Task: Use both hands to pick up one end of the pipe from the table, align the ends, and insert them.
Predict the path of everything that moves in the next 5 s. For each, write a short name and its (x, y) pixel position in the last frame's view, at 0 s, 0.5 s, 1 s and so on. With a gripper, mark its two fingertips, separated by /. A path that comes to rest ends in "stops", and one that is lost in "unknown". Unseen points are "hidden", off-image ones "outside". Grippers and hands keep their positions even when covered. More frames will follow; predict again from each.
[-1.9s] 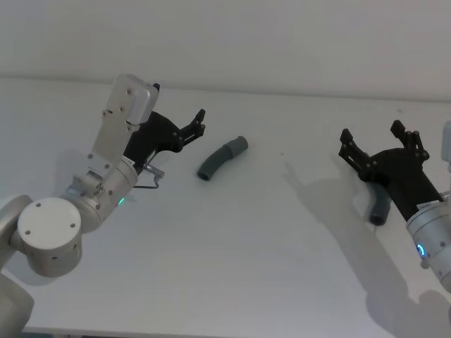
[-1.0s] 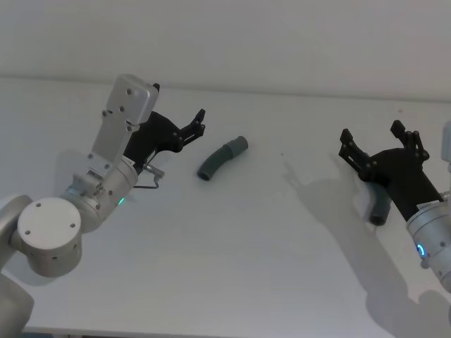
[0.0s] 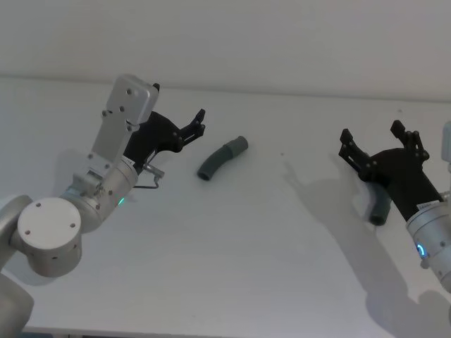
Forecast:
robot's left gripper: (159, 87)/(202, 113) (159, 87)/(202, 113) (159, 87)/(202, 113) (159, 87)/(202, 113) (159, 87)/(202, 113) (159, 87)/(202, 113) (159, 87)/(202, 113) (159, 87)/(202, 113) (160, 88)/(203, 114) (176, 105)/(215, 133) (197, 124)/(230, 153)
robot's right gripper: (344, 131)/(394, 121) (345, 132)/(394, 122) (350, 150)/(396, 140) (354, 175)/(397, 163) (357, 182)/(398, 169) (355, 186)/(395, 174) (352, 184)/(390, 173) (358, 181)/(381, 174) (366, 180)/(374, 177) stops

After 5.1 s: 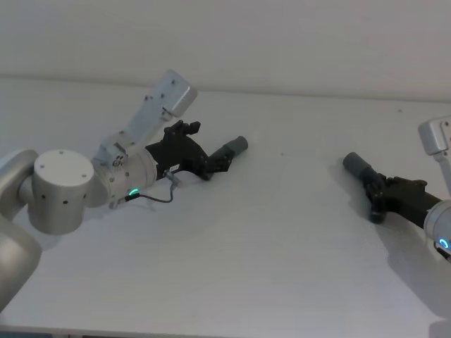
gray hose with wide socket: (369, 185) (369, 185) (369, 185) (369, 185) (369, 185) (369, 185) (369, 185) (369, 183) (369, 163) (375, 145) (382, 143)
robot's left gripper: (200, 126)/(232, 154) (209, 126)/(239, 155) (217, 128)/(245, 157) (219, 132)/(247, 159) (221, 134)/(248, 160) (226, 138)/(245, 157) (230, 143)/(240, 152) stops
robot's right gripper: (366, 179)/(374, 177) (366, 179)/(374, 177) (366, 179)/(374, 177) (366, 179)/(374, 177) (366, 179)/(374, 177) (366, 179)/(374, 177) (366, 179)/(374, 177) (366, 180)/(374, 177) (360, 163)/(369, 160) (368, 138)/(377, 134) (372, 138)/(379, 132)

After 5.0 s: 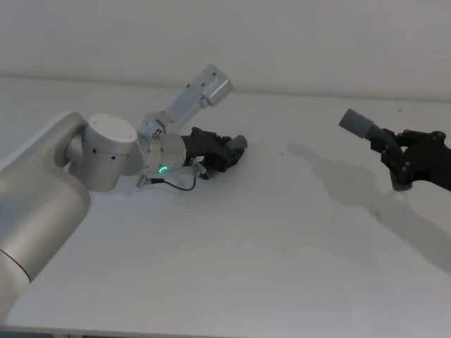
gray hose with white connector: (226, 152) (226, 152) (227, 153) (231, 151) (237, 148) (239, 149) (241, 151) (242, 153) (243, 154) (247, 156) (251, 159)
gray hose with wide socket: (383, 144) (390, 161) (395, 169) (398, 172) (399, 172) (398, 173) (398, 174) (397, 175) (391, 175) (386, 178) (381, 182)
robot's left gripper: (230, 143)/(240, 152) (230, 143)/(240, 152) (232, 144)/(241, 154) (240, 141)/(248, 153) (252, 136)/(257, 151) (257, 139)/(259, 157) (257, 143)/(258, 161) (257, 144)/(257, 162) (257, 144)/(257, 163) (261, 148)/(260, 166) (266, 152)/(265, 170)
robot's right gripper: (373, 139)/(380, 133) (378, 158)/(383, 150) (386, 168)/(389, 159) (389, 172)/(392, 163) (390, 173)/(393, 164) (390, 173)/(393, 164) (390, 173)/(393, 164) (388, 175)/(391, 165) (382, 175)/(385, 165) (378, 177)/(381, 167) (373, 181)/(375, 172)

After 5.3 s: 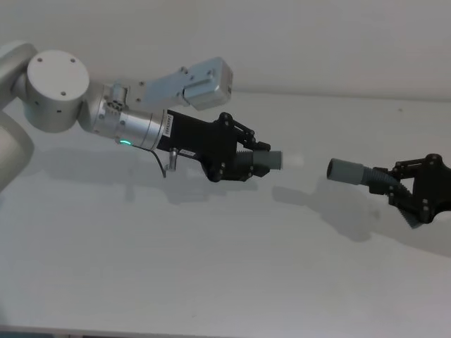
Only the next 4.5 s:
gray hose with white connector: (254, 161) (258, 161) (262, 161) (263, 162) (265, 165) (268, 168) (270, 172) (271, 174) stops
gray hose with wide socket: (378, 184) (376, 185) (375, 185) (374, 185) (371, 187) (369, 188) (369, 187) stops
robot's left gripper: (269, 152)/(267, 170) (272, 153)/(271, 171) (277, 153)/(276, 170) (277, 154)/(276, 171) (280, 157)/(278, 175) (284, 160)/(281, 178) (286, 163)/(284, 181) (289, 169)/(286, 187) stops
robot's right gripper: (370, 183)/(372, 173) (365, 185)/(368, 175) (365, 185)/(368, 175) (365, 184)/(368, 175) (362, 186)/(365, 176) (358, 188)/(360, 178) (357, 187)/(359, 178) (359, 183)/(361, 174) stops

